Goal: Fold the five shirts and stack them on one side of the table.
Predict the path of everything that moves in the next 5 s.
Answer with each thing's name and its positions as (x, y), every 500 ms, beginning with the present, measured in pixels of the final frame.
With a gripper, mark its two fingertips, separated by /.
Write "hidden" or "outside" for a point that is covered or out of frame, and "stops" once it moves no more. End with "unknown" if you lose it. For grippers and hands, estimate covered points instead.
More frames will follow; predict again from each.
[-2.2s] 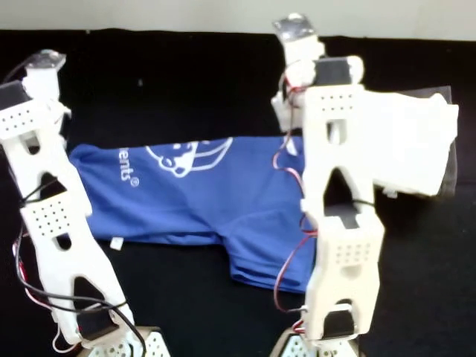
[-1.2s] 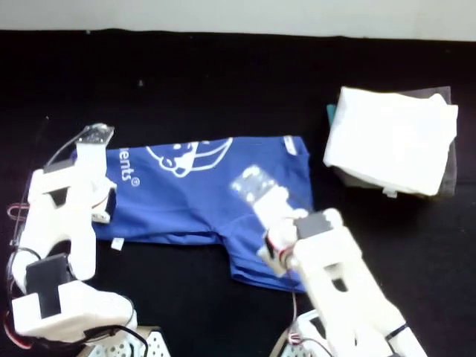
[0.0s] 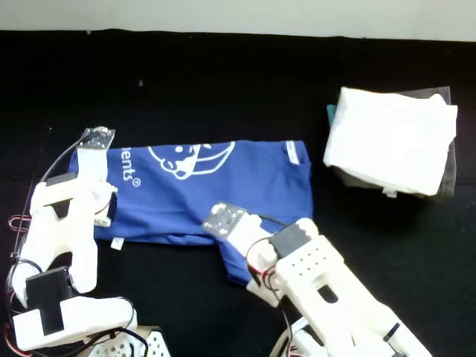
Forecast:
blue printed T-shirt: (202, 205) (202, 205) (201, 203) (195, 196) (190, 190) (190, 190) (190, 190) (190, 190) (171, 192) (123, 199) (163, 193)
left gripper: (112, 216)/(101, 216) (112, 216)/(101, 216) (112, 216)/(101, 216) (112, 216)/(101, 216) (112, 216)/(101, 216) (94, 197)/(77, 201) (82, 182)/(58, 190) (88, 187)/(70, 193) (65, 192)/(59, 195) (16, 206)/(10, 210) (148, 180)/(142, 180)
right gripper: (261, 286)/(274, 272) (270, 291)/(274, 286) (277, 282)/(281, 277) (272, 227)/(277, 223) (269, 178)/(276, 174) (283, 179)/(296, 172) (299, 209)/(313, 200) (306, 234)/(321, 224) (306, 240)/(321, 231) (306, 257)/(321, 249) (319, 262)/(333, 256)

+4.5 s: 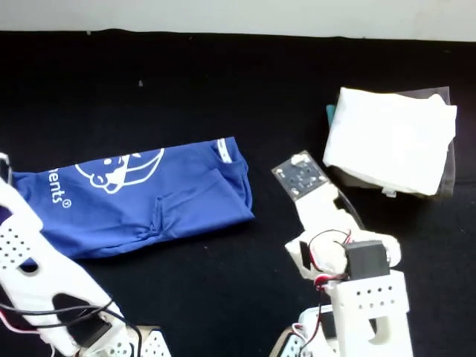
blue printed T-shirt: (123, 199) (163, 193) (187, 190) (186, 190) (186, 190) (186, 190) (187, 190) (190, 195) stops
left gripper: (16, 206)/(10, 210) (148, 180)/(142, 180) (224, 159)/(215, 157) (201, 154)/(181, 151) (188, 184)/(171, 179) (191, 188)/(179, 184) (193, 191)/(187, 189) (241, 220)/(234, 216) (217, 201)/(210, 198) (236, 199)/(220, 191) (205, 189)/(192, 184)
right gripper: (306, 257)/(321, 249) (319, 262)/(333, 256) (327, 264)/(340, 260) (324, 267)/(335, 263) (324, 268)/(335, 264) (332, 268)/(342, 266) (340, 268)/(349, 267) (349, 270)/(358, 269) (350, 270)/(359, 270) (352, 268)/(361, 268) (305, 239)/(315, 237)

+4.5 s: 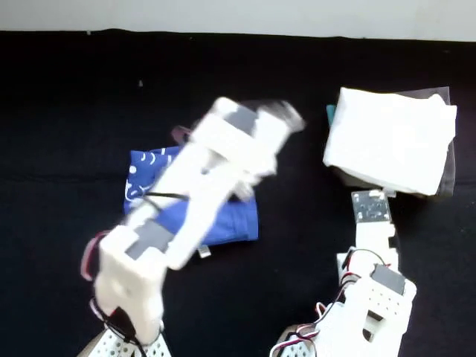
blue printed T-shirt: (190, 196) (190, 196) (189, 197) (189, 198) (191, 190) (192, 189) (192, 189) (198, 185) (244, 163) (340, 141) (360, 118)
left gripper: (236, 199)/(220, 191) (205, 189)/(192, 184) (173, 179)/(164, 176) (142, 169)/(136, 169) (133, 159)/(122, 160) (118, 154)/(104, 156) (83, 151)/(70, 154) (71, 153)/(58, 157) stops
right gripper: (352, 268)/(361, 268) (305, 239)/(315, 237) (259, 210)/(268, 206) (212, 181)/(222, 175) (233, 157)/(243, 152) (229, 159)/(245, 153) (219, 180)/(239, 174) (228, 179)/(237, 176) (268, 150)/(274, 148) (348, 132)/(355, 131) (362, 115)/(368, 114)

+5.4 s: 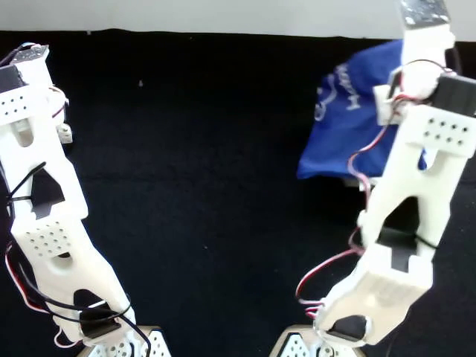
blue printed T-shirt: (375, 116) (385, 135) (391, 136) (392, 138) (395, 140) stops
left gripper: (69, 154)/(57, 158) (73, 153)/(60, 156) (76, 150)/(64, 154) (72, 149)/(59, 152) (69, 149)/(56, 151) (91, 193)/(78, 194) (123, 248)/(112, 248) (135, 270)/(127, 268) (136, 276)/(129, 275) stops
right gripper: (398, 116)/(405, 116) (436, 136)/(445, 136) (440, 120)/(454, 122) (437, 105)/(453, 108) (450, 113)/(466, 117) (457, 126)/(473, 130) (398, 213)/(413, 217) (349, 273)/(359, 275) (340, 276)/(347, 278) (346, 278)/(352, 281) (353, 281)/(358, 285)

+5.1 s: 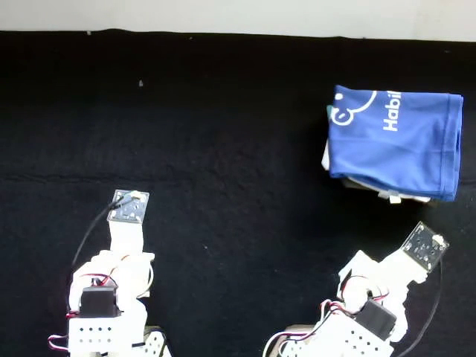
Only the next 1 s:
right gripper: (355, 281)/(359, 286) (355, 281)/(359, 286) (345, 276)/(351, 279)

